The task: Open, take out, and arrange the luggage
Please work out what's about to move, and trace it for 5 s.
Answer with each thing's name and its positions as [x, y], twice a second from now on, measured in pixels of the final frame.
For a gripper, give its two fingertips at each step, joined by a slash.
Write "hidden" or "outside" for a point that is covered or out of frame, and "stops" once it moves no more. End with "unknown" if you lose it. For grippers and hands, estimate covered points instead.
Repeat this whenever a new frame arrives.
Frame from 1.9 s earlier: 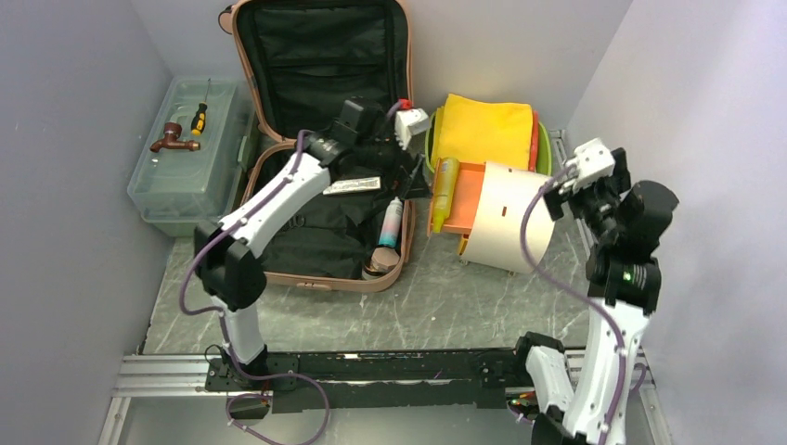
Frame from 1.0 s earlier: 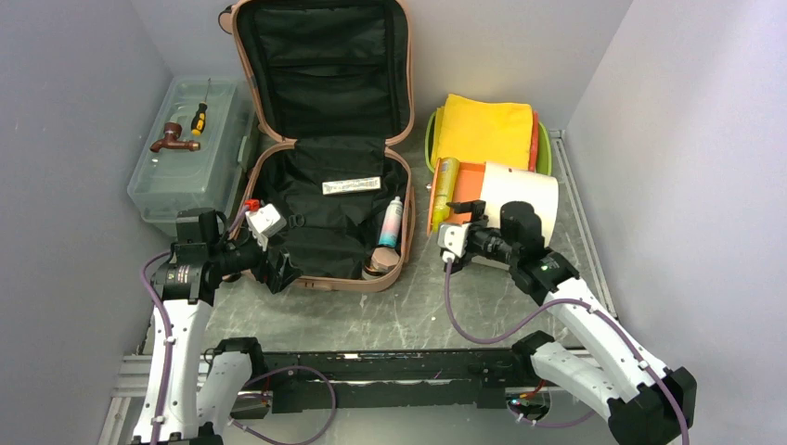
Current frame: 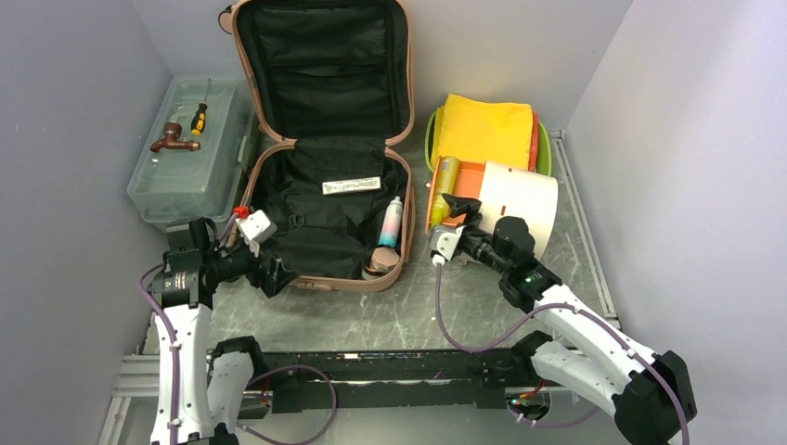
yellow-green bottle: [444, 192] [444, 185] [451, 180] [447, 183] [440, 187] [433, 191] [426, 195] [419, 200] [412, 204] [405, 208] [398, 212]
right gripper: [434, 226]/[441, 194] [435, 209]/[441, 194] [445, 191]/[453, 175] [443, 187]/[451, 171] [437, 187]/[445, 170] [432, 187]/[439, 170] [426, 187]/[433, 170] [420, 188]/[427, 170] [415, 188]/[421, 169] [409, 188]/[415, 169] [403, 188]/[409, 169]

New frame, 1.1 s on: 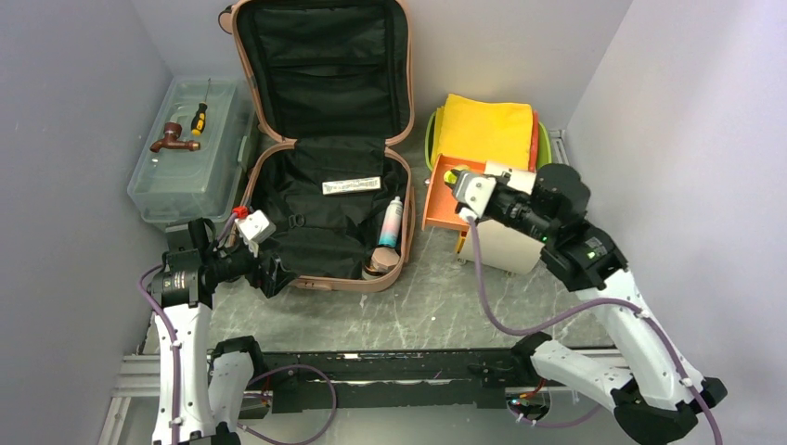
yellow-green bottle: [453, 179] [446, 184] [439, 188] [432, 192] [425, 196] [418, 200] [411, 205] [404, 209] [397, 213] [390, 217] [383, 221]
right gripper: [448, 187]/[456, 171] [442, 187]/[450, 171] [436, 187]/[444, 170] [431, 187]/[438, 170] [425, 187]/[432, 170] [419, 188]/[426, 169] [414, 188]/[420, 169] [408, 188]/[414, 169] [402, 188]/[407, 169] [397, 188]/[401, 168] [391, 188]/[395, 168]

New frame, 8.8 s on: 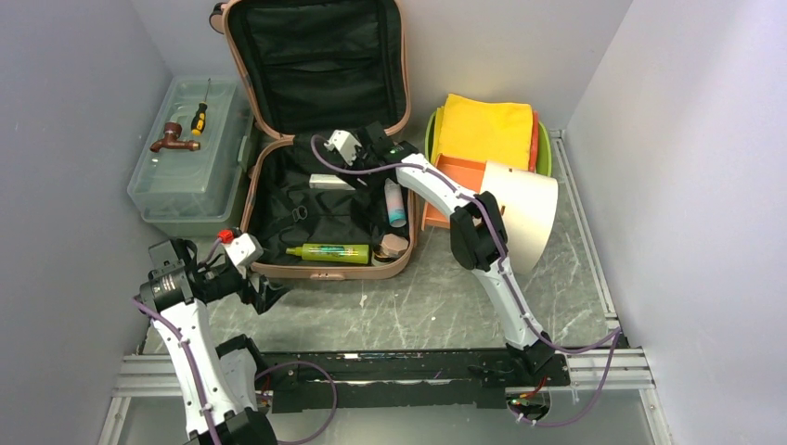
long white box: [338, 182] [338, 182] [338, 182] [338, 182] [341, 170] [362, 134] [399, 151] [435, 167] [444, 173] [449, 178] [449, 184]
left gripper: [289, 288]/[263, 256] [287, 286]/[261, 254] [282, 284]/[256, 251] [280, 282]/[255, 249] [280, 283]/[254, 251] [279, 278]/[251, 248] stops
right gripper: [348, 189]/[349, 166] [346, 191]/[347, 170] [344, 191]/[346, 172] [345, 190]/[346, 175] [350, 178]/[353, 165] [375, 148]/[382, 136] [407, 169]/[417, 161] [439, 190]/[451, 185] [446, 200]/[459, 195] [447, 204]/[462, 199] [440, 198]/[462, 196]

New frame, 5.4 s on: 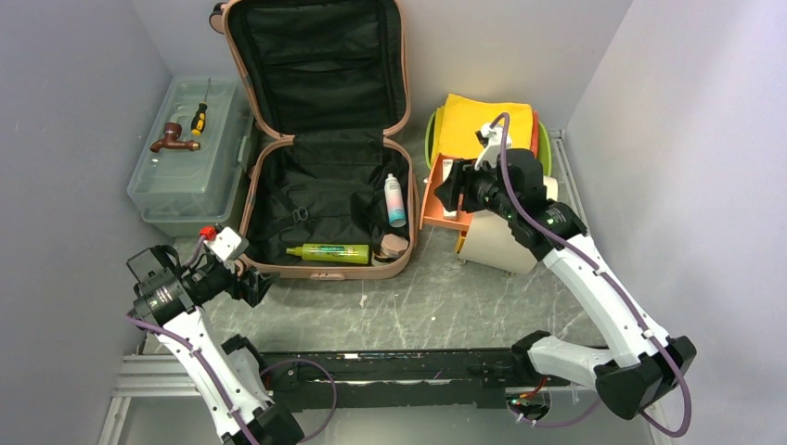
white, pink and blue spray bottle: [395, 200] [395, 200] [395, 200] [396, 200] [396, 198] [392, 195] [391, 199] [387, 204] [377, 189] [419, 173] [445, 167]
right gripper: [435, 193]/[462, 194] [361, 188]/[387, 195] [358, 197]/[382, 197] [372, 196]/[396, 193] [382, 190]/[406, 186] [381, 185]/[400, 180] [380, 193]/[397, 186] [376, 205]/[394, 195] [371, 196]/[388, 184] [413, 182]/[430, 170] [436, 175]/[456, 168]

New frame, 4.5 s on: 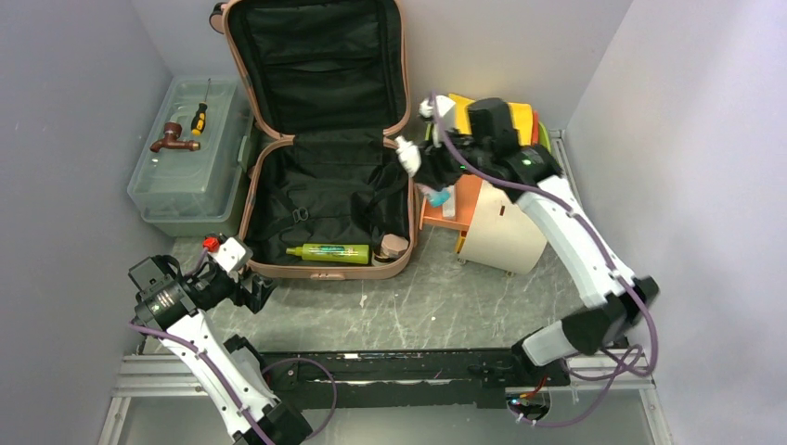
white, pink and blue spray bottle: [423, 172] [447, 167] [463, 165] [463, 175] [461, 177] [460, 180] [460, 183] [459, 186] [463, 189] [462, 192] [453, 193]
left gripper: [275, 285]/[248, 258] [275, 286]/[248, 258] [274, 286]/[248, 258] [274, 286]/[248, 258] [274, 286]/[246, 259] [276, 287]/[245, 260] [277, 288]/[246, 261] [277, 288]/[247, 261] [273, 277]/[240, 249] [284, 249]/[262, 216] [316, 220]/[318, 178]
right gripper: [417, 181]/[434, 168] [438, 175]/[458, 168] [453, 172]/[474, 169] [452, 179]/[473, 175] [450, 181]/[472, 176] [448, 183]/[472, 178] [448, 181]/[475, 176] [445, 170]/[476, 165] [447, 170]/[478, 166] [457, 178]/[488, 178] [471, 179]/[507, 185]

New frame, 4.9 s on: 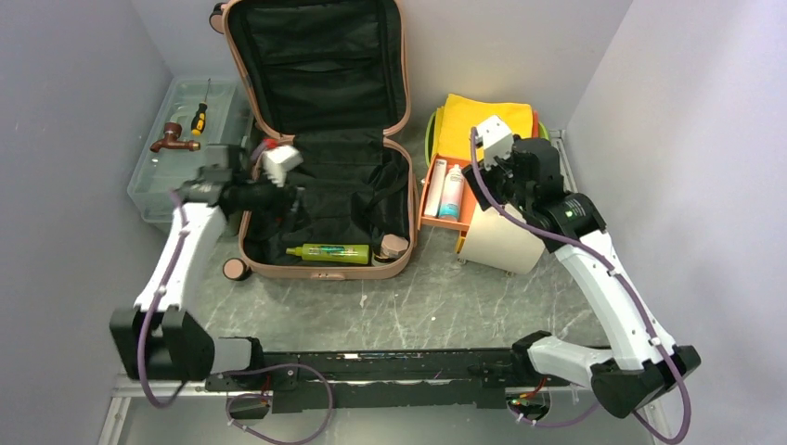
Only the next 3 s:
left gripper: [310, 221]/[312, 178] [369, 213]/[364, 175] [427, 205]/[415, 172] [443, 203]/[432, 169] [446, 204]/[439, 165] [435, 203]/[433, 163] [429, 196]/[429, 156]
right gripper: [467, 178]/[502, 184] [506, 185]/[556, 188] [545, 192]/[610, 192] [550, 190]/[619, 187] [547, 186]/[616, 180] [549, 175]/[619, 169] [551, 164]/[619, 160]

